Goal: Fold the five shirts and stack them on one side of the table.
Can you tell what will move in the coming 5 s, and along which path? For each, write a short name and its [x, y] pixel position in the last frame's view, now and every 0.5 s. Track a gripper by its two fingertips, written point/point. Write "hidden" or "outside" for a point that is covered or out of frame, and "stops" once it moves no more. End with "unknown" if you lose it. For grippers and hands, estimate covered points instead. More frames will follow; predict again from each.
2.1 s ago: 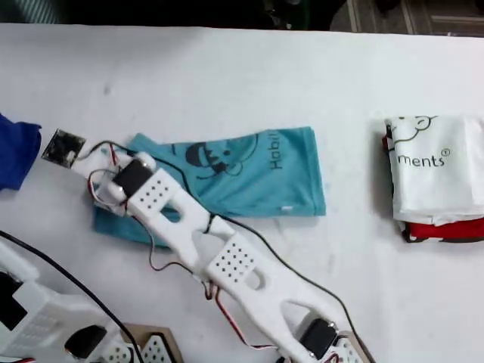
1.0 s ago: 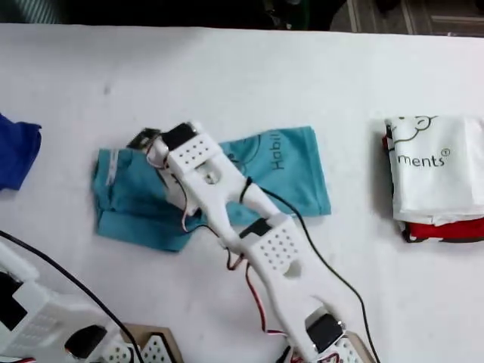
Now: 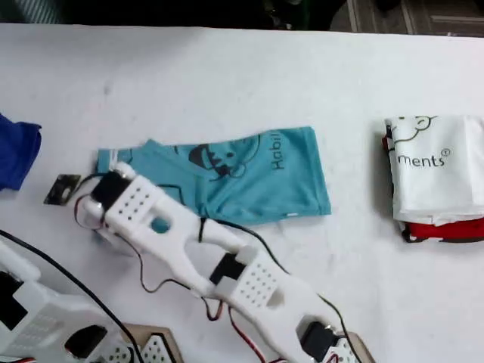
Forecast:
teal shirt: [212, 184] [211, 189] [210, 193] stops
right gripper: [130, 250]/[138, 240] [133, 251]/[141, 242] [136, 252]/[145, 243] [142, 233]/[151, 225] [155, 197]/[164, 189] [147, 214]/[157, 206] [169, 215]/[178, 206] [141, 214]/[150, 206] [171, 178]/[181, 171] [247, 174]/[286, 158] [273, 174]/[318, 159]

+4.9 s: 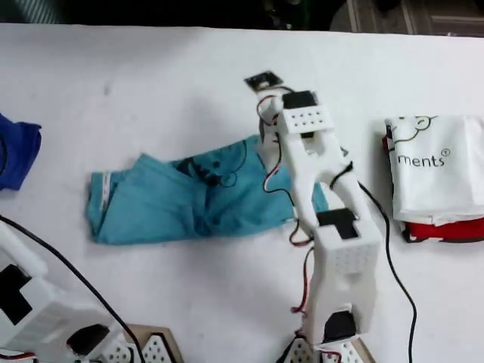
teal shirt: [210, 194] [209, 195] [239, 190] [234, 190] [191, 193] [180, 193] [176, 200] [172, 206] [170, 210] stops
right gripper: [271, 173]/[321, 157] [280, 176]/[303, 168] [319, 169]/[331, 167] [282, 173]/[292, 169] [192, 197]/[201, 191] [149, 203]/[158, 195] [144, 216]/[153, 207] [139, 228]/[149, 219] [138, 228]/[149, 218] [143, 209]/[155, 199] [147, 190]/[162, 179]

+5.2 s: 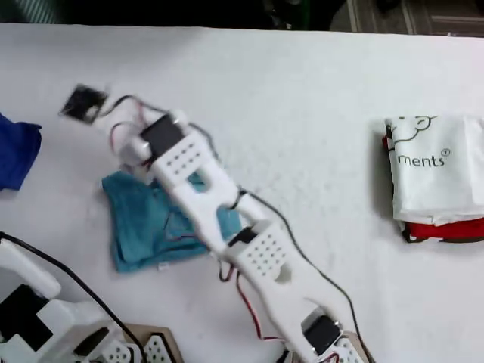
teal shirt: [171, 212] [171, 212] [173, 208] [176, 204] [178, 203] [178, 203] [189, 203] [219, 203] [248, 204] [262, 202] [265, 199]
right gripper: [149, 182]/[164, 172] [204, 159]/[219, 152] [208, 155]/[222, 149] [200, 156]/[212, 149] [209, 184]/[230, 169] [209, 220]/[248, 194] [205, 223]/[251, 198] [241, 200]/[270, 189] [277, 178]/[290, 181] [294, 172]/[309, 174] [299, 179]/[327, 170]

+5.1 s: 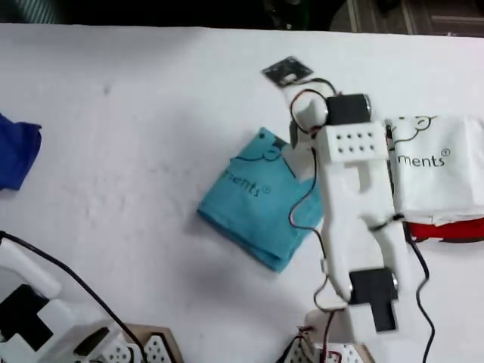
teal shirt: [266, 199] [266, 199] [266, 199] [269, 196] [274, 196] [336, 181] [412, 159] [442, 149] [449, 151] [455, 152] [455, 152]
right gripper: [300, 180]/[331, 169] [271, 200]/[322, 203] [261, 195]/[309, 199] [267, 192]/[291, 196] [279, 193]/[292, 193] [338, 192]/[350, 188] [407, 176]/[418, 172] [437, 159]/[452, 157] [445, 152]/[466, 151] [453, 145]/[480, 145] [417, 186]/[458, 185]

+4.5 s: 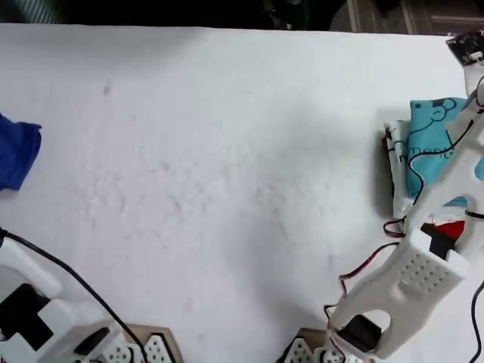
dark blue shirt: [12, 152] [12, 152] [12, 152] [12, 152] [13, 150] [17, 146] [33, 140] [114, 109] [133, 138] [97, 171] [79, 180]
left gripper: outside outside outside [1, 176]/[19, 181] [4, 161]/[25, 165] [10, 116]/[18, 116] [26, 58]/[35, 56] [83, 26]/[93, 23] [50, 48]/[58, 43] outside outside
right gripper: [453, 145]/[480, 145] [417, 186]/[458, 185] [398, 206]/[439, 200] [374, 246]/[408, 234] [374, 251]/[403, 241] [373, 252]/[401, 243] [372, 251]/[400, 243] [371, 250]/[399, 244] [355, 251]/[383, 241] [273, 247]/[297, 229] [160, 242]/[186, 216]

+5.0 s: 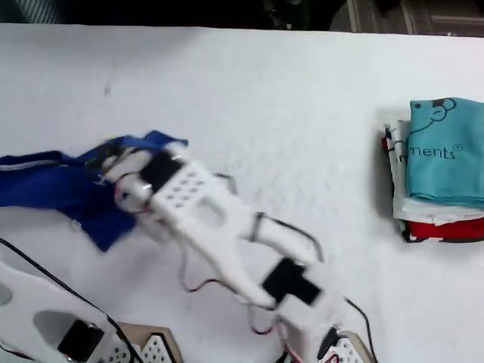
dark blue shirt: [79, 180] [79, 180] [78, 185] [73, 193] [67, 200] [69, 199] [71, 197] [79, 195] [111, 184] [142, 173] [168, 165]
right gripper: [160, 242]/[186, 216] [95, 263]/[115, 237] [106, 260]/[119, 243] [151, 245]/[168, 224] [212, 231]/[243, 193] [162, 250]/[191, 215] [99, 272]/[117, 246] [124, 249]/[131, 239] [183, 217]/[191, 210] [243, 186]/[251, 180] [290, 161]/[299, 157]

